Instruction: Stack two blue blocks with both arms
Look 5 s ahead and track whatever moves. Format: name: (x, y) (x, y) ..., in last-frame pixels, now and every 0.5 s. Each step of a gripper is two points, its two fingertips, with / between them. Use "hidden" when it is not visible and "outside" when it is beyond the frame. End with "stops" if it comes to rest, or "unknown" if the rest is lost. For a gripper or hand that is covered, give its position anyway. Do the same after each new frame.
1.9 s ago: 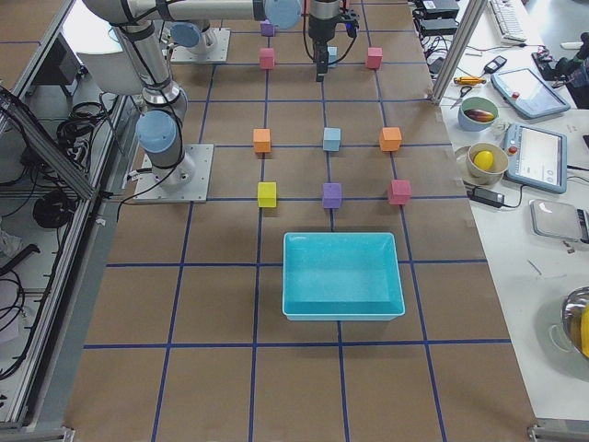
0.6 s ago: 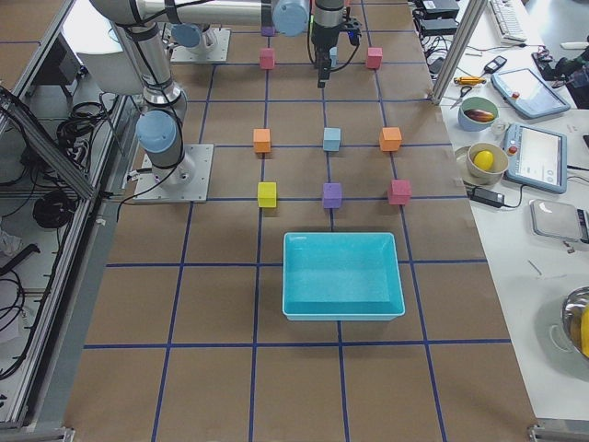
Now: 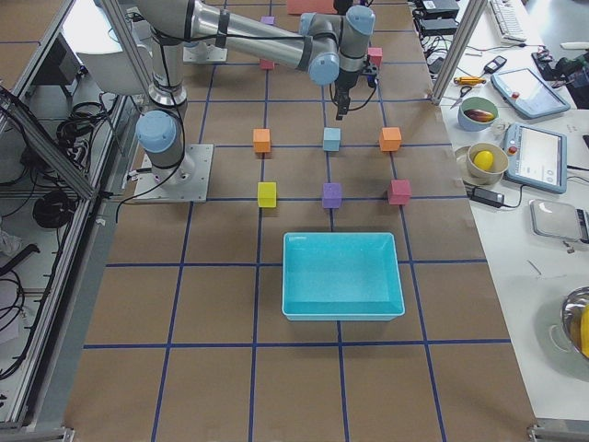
light blue block: (331, 139) (331, 139) (331, 139) (333, 131) (335, 119) (324, 111) (313, 104) (303, 98) stops
light blue block: hidden hidden (329, 57) hidden hidden hidden hidden (330, 39) hidden hidden hidden
right gripper: (339, 120)/(340, 111) (337, 132)/(338, 123) (335, 144)/(336, 134) (336, 138)/(336, 128) (339, 124)/(339, 115) (328, 117)/(328, 108) (317, 110)/(318, 101) (307, 103)/(308, 94) (314, 102)/(314, 93) (321, 101)/(321, 93) (327, 99)/(327, 91)
left gripper: (335, 49)/(335, 42) (334, 54)/(334, 47) (333, 59)/(333, 52) (332, 60)/(332, 53) (332, 60)/(332, 52) (332, 54)/(332, 47) (332, 47)/(332, 41) (332, 42)/(332, 35) (326, 48)/(326, 42) (319, 55)/(319, 49) (313, 63)/(313, 56)

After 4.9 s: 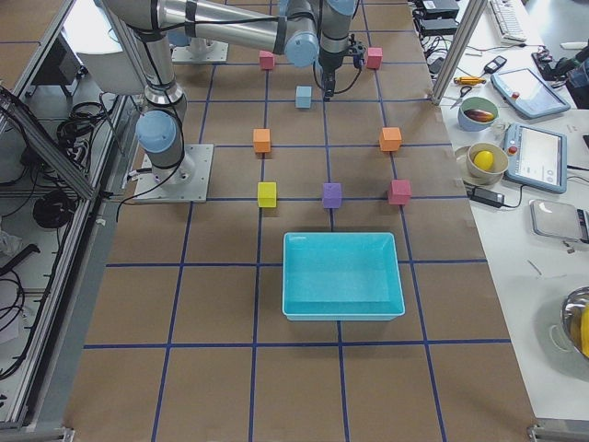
right gripper: (327, 100)/(327, 92) (328, 94)/(328, 86) (329, 88)/(329, 81) (328, 82)/(328, 75) (326, 80)/(326, 73) (323, 81)/(323, 74) stops
left gripper: (314, 61)/(314, 54) (309, 72)/(309, 65) (305, 82)/(305, 74) (305, 84)/(305, 77) (305, 86)/(305, 79) (306, 87)/(306, 80) (308, 83)/(308, 76) (310, 77)/(310, 70) (313, 72)/(313, 66) (316, 69)/(316, 63) (320, 66)/(320, 59)

